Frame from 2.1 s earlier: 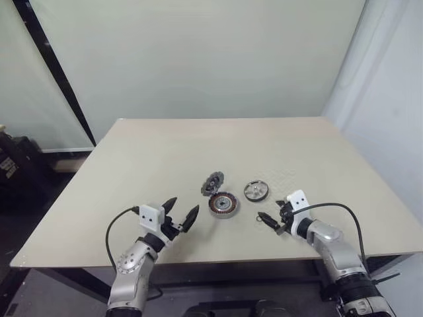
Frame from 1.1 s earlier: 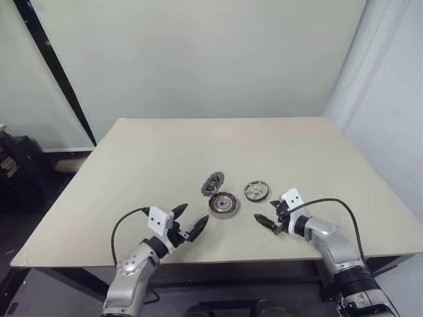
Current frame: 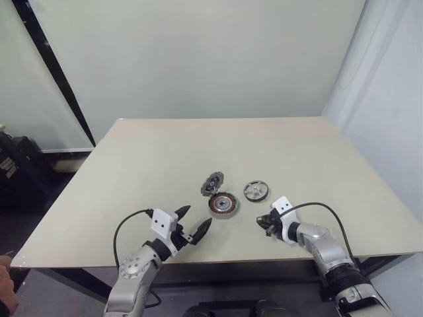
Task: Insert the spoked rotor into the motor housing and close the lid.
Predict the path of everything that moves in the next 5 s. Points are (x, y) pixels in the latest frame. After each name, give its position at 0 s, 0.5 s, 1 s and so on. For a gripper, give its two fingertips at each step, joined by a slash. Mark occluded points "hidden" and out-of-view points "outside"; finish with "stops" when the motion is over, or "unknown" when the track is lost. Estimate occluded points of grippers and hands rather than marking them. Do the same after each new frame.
small black ring: (260, 219) (249, 205) (228, 196) (221, 202) stops
left gripper: (191, 205)/(212, 218) (189, 204)/(210, 217) (185, 206)/(206, 219) (176, 209)/(198, 223) (176, 209)/(197, 222) (175, 209)/(196, 222) (176, 208)/(197, 222) (176, 208)/(198, 221) (177, 208)/(198, 221) (177, 208)/(199, 221) (180, 206)/(202, 219)
right gripper: (256, 221)/(259, 217) (246, 207)/(249, 203) (226, 197)/(228, 194) (219, 203)/(222, 200) (219, 204)/(222, 201) (219, 205)/(223, 201) (219, 205)/(223, 201) (218, 206)/(223, 200) (217, 201)/(223, 195) (217, 199)/(223, 194) (223, 197)/(232, 190)

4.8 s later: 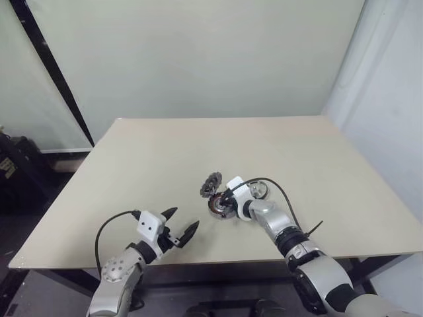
spoked rotor: (256, 191) (256, 191) (256, 191) (255, 190) (256, 190) (246, 186) (232, 190) (222, 198) (221, 201) stops
left gripper: (178, 207)/(200, 221) (184, 204)/(206, 217) (187, 204)/(207, 218) (189, 204)/(209, 218) (190, 204)/(211, 218) stops
right gripper: (219, 205)/(223, 200) (230, 184)/(246, 174) (242, 188)/(252, 180) (253, 191)/(259, 187) (262, 193)/(264, 192) (254, 190)/(255, 188) (240, 193)/(240, 191) (229, 199)/(228, 197) (229, 204)/(230, 202) (231, 195)/(232, 193) (225, 200)/(226, 198)

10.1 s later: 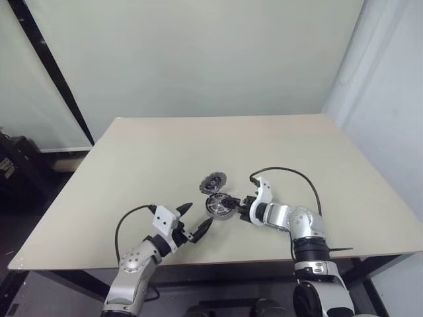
spoked rotor: (220, 205) (219, 205) (219, 205) (220, 205) (220, 205) (220, 205) (221, 204) (226, 201) (227, 206) (223, 221) (219, 228)
round motor housing: (219, 207) (219, 207) (219, 207) (219, 207) (219, 207) (219, 207) (221, 206) (226, 203) (227, 208) (223, 223) (219, 230)
grey motor lid: (213, 183) (213, 183) (213, 183) (213, 183) (213, 183) (213, 183) (217, 183) (235, 183) (242, 186) (243, 199) (241, 209)
left gripper: (193, 203)/(213, 217) (192, 201)/(211, 216) (187, 201)/(208, 215) (187, 204)/(201, 214) (186, 211)/(190, 212) (184, 215)/(186, 217) (184, 218)/(186, 219) (184, 217)/(186, 219) (184, 218)/(186, 219) (184, 226)/(186, 227) (188, 225)/(190, 226)
right gripper: (221, 203)/(222, 200) (220, 197)/(222, 194) (219, 203)/(221, 201) (224, 207)/(227, 203) (231, 219)/(234, 210) (226, 222)/(232, 203) (224, 221)/(231, 198) (223, 217)/(229, 193) (223, 221)/(231, 197) (219, 232)/(225, 211) (214, 240)/(221, 218)

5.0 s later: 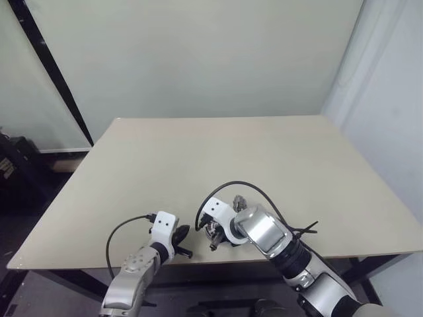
grey motor lid: (241, 209) hidden (241, 214) (239, 214) (225, 221) (224, 221) (224, 221) (222, 221) (221, 223) (220, 227) (220, 228)
right gripper: (214, 240)/(221, 218) (205, 237)/(215, 217) (196, 207)/(213, 187) (254, 193)/(268, 181) (215, 223)/(230, 208) (216, 217)/(229, 199) (218, 224)/(228, 205) (217, 227)/(225, 209) (215, 228)/(223, 211) (213, 232)/(221, 215) (213, 234)/(221, 216)

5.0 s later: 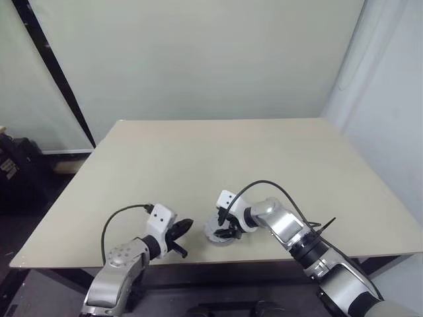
left gripper: (192, 219)/(194, 221) (194, 220)/(197, 221) (196, 218)/(198, 220) (197, 219)/(199, 221) (198, 220)/(200, 221) (193, 216)/(195, 218) (193, 217)/(196, 218) (204, 218)/(206, 220) (209, 219)/(211, 221) stops
right gripper: (213, 234)/(221, 216) (214, 235)/(221, 216) (215, 236)/(221, 216) (216, 238)/(221, 217) (213, 236)/(220, 216) (211, 236)/(218, 216) (210, 235)/(217, 217) (211, 236)/(217, 217) (213, 236)/(219, 217) (212, 231)/(220, 213) (210, 213)/(223, 199)

